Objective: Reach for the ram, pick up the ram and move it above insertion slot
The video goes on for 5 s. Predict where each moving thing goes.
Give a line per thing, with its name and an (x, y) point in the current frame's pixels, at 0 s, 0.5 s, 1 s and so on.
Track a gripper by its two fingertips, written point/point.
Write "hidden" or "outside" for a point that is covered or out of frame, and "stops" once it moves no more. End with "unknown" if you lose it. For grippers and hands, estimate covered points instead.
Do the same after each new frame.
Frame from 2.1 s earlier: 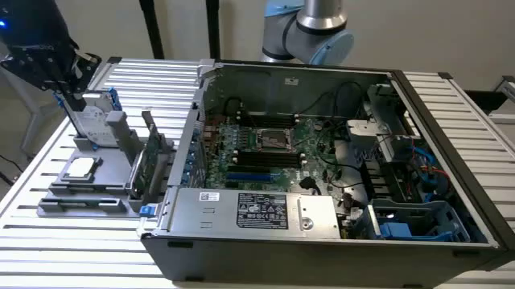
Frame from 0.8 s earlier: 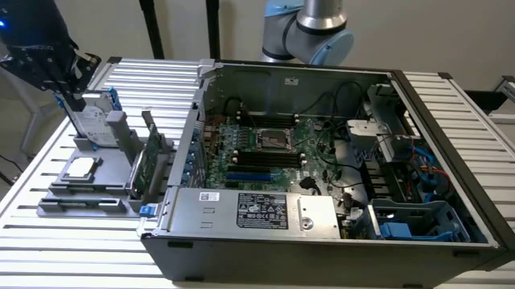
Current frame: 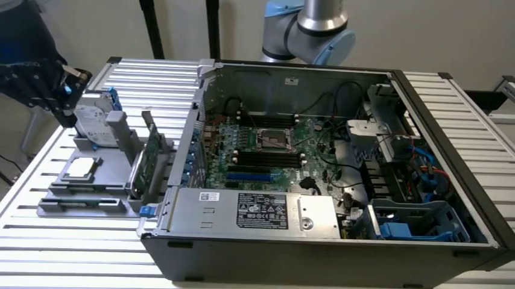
gripper: (75, 121)/(74, 121) (68, 132)/(68, 132) (62, 145)/(61, 145) (59, 150)/(58, 150) stops

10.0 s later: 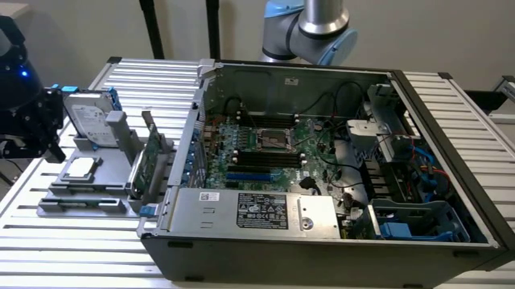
gripper: (59, 161)/(59, 161) (60, 161)/(60, 161) (60, 159)/(60, 160) (59, 158)/(59, 158) (60, 154)/(57, 162) (63, 151)/(56, 169) (65, 155)/(58, 172) (67, 159)/(60, 176) (69, 162)/(62, 179) (71, 166)/(64, 183) (73, 169)/(66, 186)

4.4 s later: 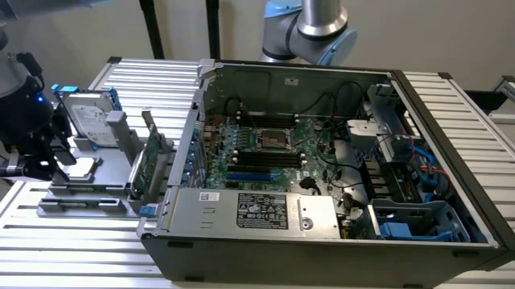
gripper: (70, 165)/(64, 182) (72, 168)/(66, 185) (74, 172)/(68, 188) (75, 175)/(69, 192) (77, 178)/(71, 195) (78, 181)/(72, 197) (80, 184)/(74, 201) (81, 187)/(75, 204) (82, 191)/(76, 207) (84, 194)/(78, 211) (86, 196)/(80, 213)

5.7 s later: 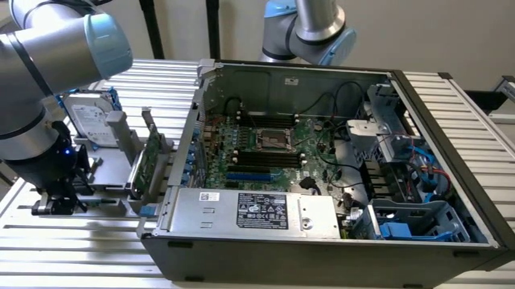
green RAM stick: (81, 204) (82, 203) (82, 203) (82, 203) (82, 203) (82, 203) (81, 202) (80, 201) (79, 199) (77, 196) (73, 190)
gripper: (87, 197)/(81, 213) (86, 199)/(82, 211) (85, 204)/(84, 206) (85, 204)/(84, 206) (85, 204)/(84, 206) (85, 203)/(84, 205) (85, 203)/(84, 205) (85, 202)/(84, 204) (84, 200)/(83, 202) (82, 198)/(81, 200) (78, 193)/(78, 195)

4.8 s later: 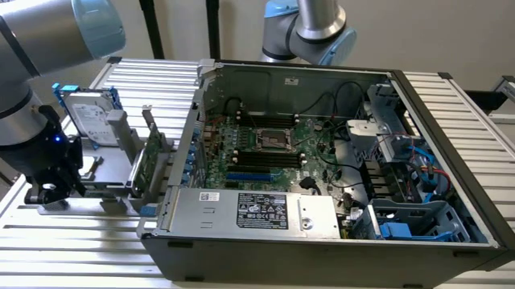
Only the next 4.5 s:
green RAM stick: (75, 193) (71, 186) (69, 179) (72, 171) (79, 162) (85, 152) (91, 143) (98, 133) (108, 121) (123, 121)
gripper: (80, 195)/(79, 197) (75, 188)/(74, 190) (73, 181)/(72, 183) (76, 173)/(75, 175) (81, 164)/(80, 167) (89, 155)/(89, 157) (99, 145)/(98, 147) (109, 134)/(108, 136) (119, 123)/(118, 125) (135, 121)/(135, 123)

